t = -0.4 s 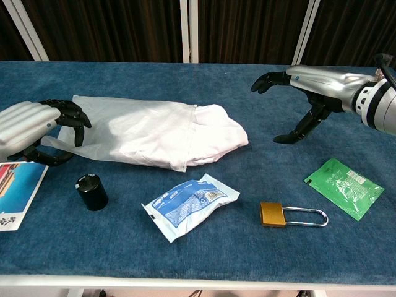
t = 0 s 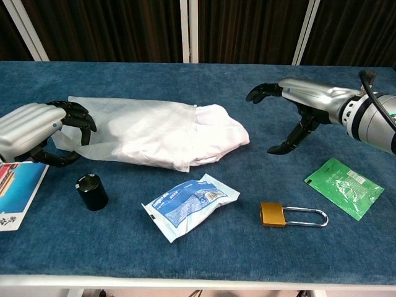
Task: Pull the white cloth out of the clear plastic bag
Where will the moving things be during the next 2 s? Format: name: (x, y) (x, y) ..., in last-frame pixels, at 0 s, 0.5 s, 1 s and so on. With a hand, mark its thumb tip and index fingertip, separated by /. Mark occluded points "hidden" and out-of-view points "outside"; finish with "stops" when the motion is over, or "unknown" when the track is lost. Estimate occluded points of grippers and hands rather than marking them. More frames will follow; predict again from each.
white cloth: (180, 136) (180, 136) (179, 135) (226, 107) (269, 123)
clear plastic bag: (130, 132) (129, 132) (128, 130) (115, 119) (107, 120)
left robot hand: (79, 155)/(84, 144) (78, 154)/(82, 145) (73, 151)/(78, 143) (61, 130)/(62, 122) (45, 126)/(48, 118)
right robot hand: (267, 151)/(254, 103) (243, 155)/(225, 110) (227, 137)/(220, 119) (273, 84)/(267, 69) (326, 105)/(316, 88)

